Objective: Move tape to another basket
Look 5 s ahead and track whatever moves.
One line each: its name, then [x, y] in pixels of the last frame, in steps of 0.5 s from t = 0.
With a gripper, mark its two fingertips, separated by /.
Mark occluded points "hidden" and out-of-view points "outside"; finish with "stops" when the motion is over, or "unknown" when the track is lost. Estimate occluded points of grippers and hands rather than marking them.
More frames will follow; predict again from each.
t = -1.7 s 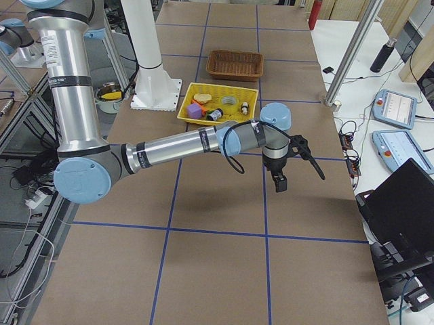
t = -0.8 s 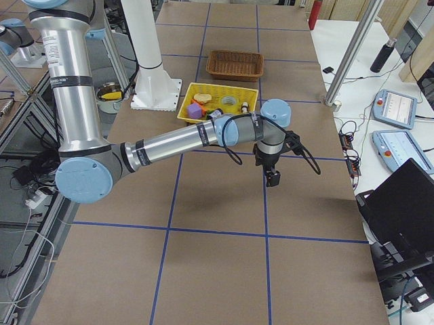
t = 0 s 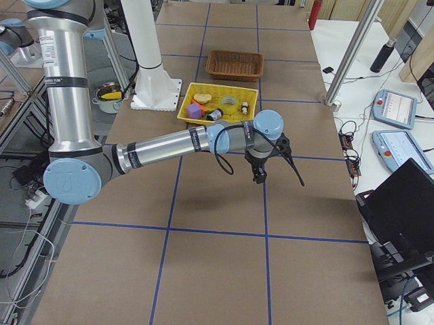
yellow tape roll: [229, 104] [229, 104] [229, 104] [229, 104] [229, 104] [229, 104] [229, 104] [231, 100] [233, 92] [231, 74] [229, 56]
robot's left gripper: outside/[242, 4] [244, 1]/[242, 5] [243, 1]/[241, 5] [242, 1]/[240, 5] [241, 1]/[239, 5] [240, 2]/[238, 6] [239, 1]/[238, 6] [239, 1]/[238, 6] [239, 2]/[238, 6] [241, 8]/[241, 10] [243, 18]/[245, 18]
robot's right gripper: [247, 159]/[255, 179] [247, 150]/[254, 170] [243, 133]/[248, 150] [237, 102]/[237, 117] [228, 95]/[228, 106] [225, 100]/[229, 110] [226, 105]/[231, 114] [227, 111]/[229, 114] [231, 98]/[231, 101] [234, 82]/[234, 85] [227, 66]/[226, 70]

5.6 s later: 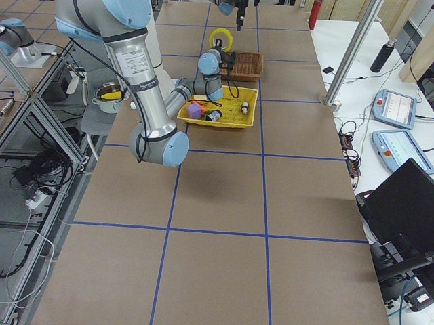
yellow tape roll: [220, 40] [221, 39] [221, 39] [220, 39] [218, 38] [218, 38] [218, 37] [224, 39] [231, 41] [236, 41] [237, 39]
robot's left gripper: [238, 32]/[240, 27] [228, 34]/[234, 24] [220, 35]/[227, 22] [218, 36]/[225, 22] [217, 38]/[224, 24] [218, 37]/[223, 26] [218, 35]/[221, 29] [220, 34]/[221, 30] [232, 37]/[233, 34] [239, 44]/[240, 42] [244, 41]/[245, 41]
robot's right gripper: [220, 49]/[219, 53] [219, 48]/[217, 51] [219, 47]/[217, 50] [218, 45]/[217, 48] [213, 44]/[211, 47] [211, 43]/[210, 46] [213, 41]/[210, 48] [223, 39]/[216, 53] [235, 55]/[231, 72] [250, 82]/[252, 100] [260, 117]/[263, 136]

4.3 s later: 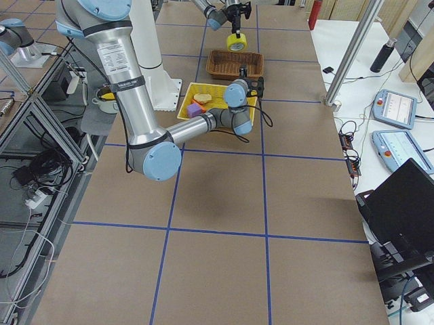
yellow tape roll: [236, 42] [237, 40] [238, 38] [237, 45] [235, 56] [236, 60] stops
robot's left gripper: [237, 42]/[237, 40] [243, 43]/[244, 42] [242, 40]/[243, 41] [232, 51]/[233, 53] [235, 61]/[235, 63] [236, 65]/[237, 67] [237, 67]/[237, 69] [236, 64]/[237, 67] [238, 41]/[238, 47] [247, 19]/[244, 26] [252, 8]/[249, 13]
robot's right gripper: [245, 70]/[244, 88] [256, 105]/[259, 124] [265, 134]/[270, 153] [269, 158]/[276, 176] [266, 166]/[274, 184] [262, 166]/[270, 184] [262, 165]/[269, 183] [262, 164]/[269, 182] [263, 166]/[270, 184] [264, 171]/[270, 191] [262, 178]/[268, 199]

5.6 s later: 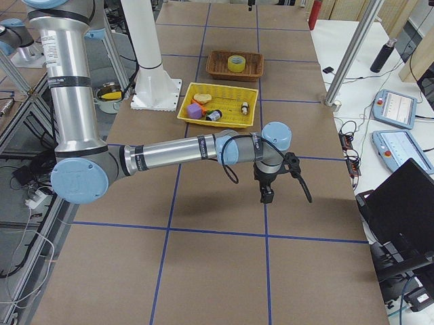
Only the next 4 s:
robot's right gripper: [257, 180]/[263, 201] [249, 183]/[255, 204] [245, 182]/[250, 204] [244, 182]/[247, 204] [244, 181]/[248, 203] [244, 181]/[248, 202] [245, 179]/[249, 200] stops

